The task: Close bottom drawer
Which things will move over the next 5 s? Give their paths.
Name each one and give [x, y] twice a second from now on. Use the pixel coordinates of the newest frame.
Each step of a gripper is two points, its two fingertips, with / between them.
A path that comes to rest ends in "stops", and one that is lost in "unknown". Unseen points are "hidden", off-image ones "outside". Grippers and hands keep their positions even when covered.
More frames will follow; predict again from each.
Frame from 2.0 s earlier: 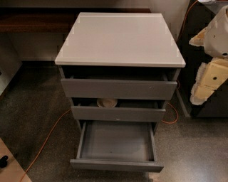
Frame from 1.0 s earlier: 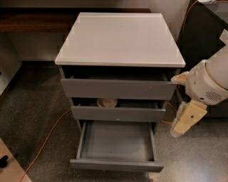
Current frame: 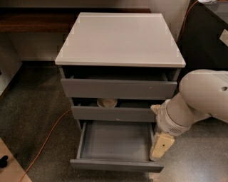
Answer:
robot gripper with yellow fingers: [151, 107]/[153, 159] [152, 108]/[154, 160] [150, 112]/[152, 163] [146, 120]/[147, 167] [140, 128]/[141, 174] [136, 136]/[135, 180] [133, 141]/[130, 181] [131, 144]/[127, 181] [129, 146]/[126, 181] [127, 157]/[124, 180] [126, 166]/[125, 177]

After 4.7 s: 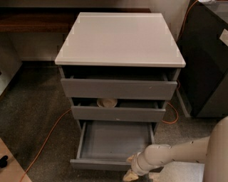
gray empty drawer: [117, 145] [117, 145] [117, 145] [117, 145] [117, 145] [117, 143] [117, 138] [117, 137] [117, 134] [117, 130] [118, 127]
robot gripper with yellow fingers: [127, 160]/[124, 179] [126, 169]/[125, 175] [127, 173]/[126, 175] [128, 173]/[127, 175] [128, 172]/[128, 174] [128, 169]/[128, 171] [128, 163]/[128, 165] [128, 161]/[127, 164] [126, 157]/[126, 160] [126, 153]/[126, 156] [126, 151]/[125, 153]

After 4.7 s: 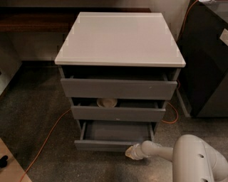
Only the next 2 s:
gray empty drawer: [118, 129] [118, 126] [118, 124] [118, 122] [118, 121]
robot gripper with yellow fingers: [126, 152]/[125, 155] [125, 150]/[125, 152] [125, 146]/[125, 148] [124, 142]/[124, 144] [124, 138]/[123, 140]

